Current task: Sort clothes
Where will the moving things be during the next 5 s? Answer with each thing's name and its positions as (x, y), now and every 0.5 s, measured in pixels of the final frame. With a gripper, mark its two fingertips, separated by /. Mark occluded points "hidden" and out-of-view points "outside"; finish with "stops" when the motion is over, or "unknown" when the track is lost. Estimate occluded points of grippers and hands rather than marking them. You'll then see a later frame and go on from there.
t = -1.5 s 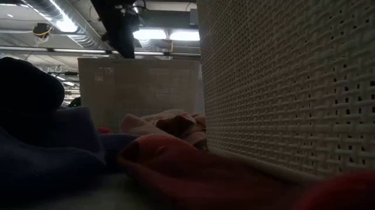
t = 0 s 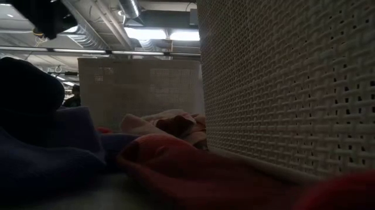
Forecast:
black garment: (26, 98) (26, 98) (26, 98) (26, 96) (46, 74) (107, 50) (141, 43) (147, 44) (151, 44) hidden hidden
robot's left gripper: (61, 40)/(41, 24) (9, 69)/outside (3, 116)/outside outside (77, 11)/(77, 11) outside outside outside (152, 17)/(153, 17) (146, 56)/(149, 58) (138, 36)/(142, 34)

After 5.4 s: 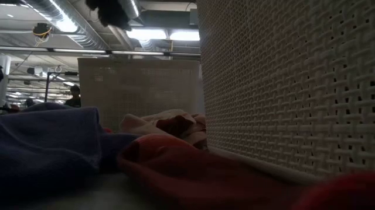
beige and brown garment: (176, 124) (176, 124) (176, 124) (176, 124) (176, 124) (176, 124) (176, 124) (175, 119) (169, 91) (167, 57) (178, 8)
robot's left gripper: (130, 30)/(128, 22) (116, 72)/(108, 65) (126, 108)/(110, 105) (123, 85)/(107, 80) (113, 30)/(103, 25) outside (102, 4)/outside stops
robot's right gripper: outside/(215, 12) outside/(215, 11) outside/(215, 11) outside/(213, 3) outside (135, 18)/(143, 31) (144, 76)/(150, 86) (154, 108)/(158, 117) (168, 113)/(168, 113) (151, 27)/(151, 28) outside

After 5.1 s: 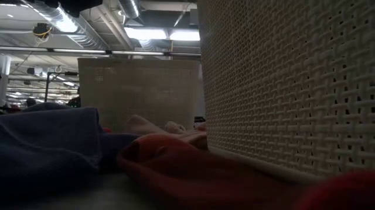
cream sock: (175, 128) (175, 128) (175, 128) (175, 128) (175, 128) (175, 128) (175, 128) (175, 128) (175, 128) (173, 114) (171, 96)
robot's right gripper: outside outside outside outside outside outside (173, 39)/(185, 47) (167, 86)/(179, 91) (168, 106)/(180, 110) (171, 122)/(183, 123) (178, 123)/(179, 123)

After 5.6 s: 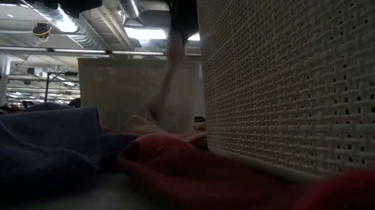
robot's right gripper: (173, 43)/(174, 44) outside outside outside outside outside outside outside outside (136, 50)/(150, 68) (136, 88)/(149, 100)

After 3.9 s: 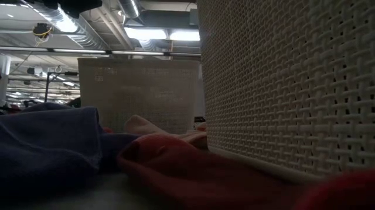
pale pink sock: (161, 132) (161, 132) (161, 132) (161, 132) (163, 133) (164, 112) (162, 57) hidden hidden hidden hidden
robot's right gripper: outside (137, 39)/(151, 56) (138, 84)/(151, 97) (140, 111)/(153, 120) (149, 129)/(151, 130) (150, 94)/(151, 95) (161, 23)/(162, 24) outside outside outside outside

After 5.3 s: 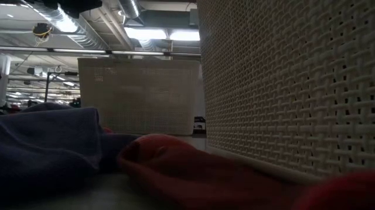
orange-red sock: (103, 131) (103, 131) (103, 131) (103, 131) (103, 131) (103, 131) hidden hidden (100, 65) hidden hidden
robot's right gripper: outside outside outside (122, 21)/(133, 32) (102, 66)/(115, 72) (94, 110)/(104, 113) (100, 125)/(104, 125) (105, 105)/(106, 105) (127, 38)/(127, 40) outside outside

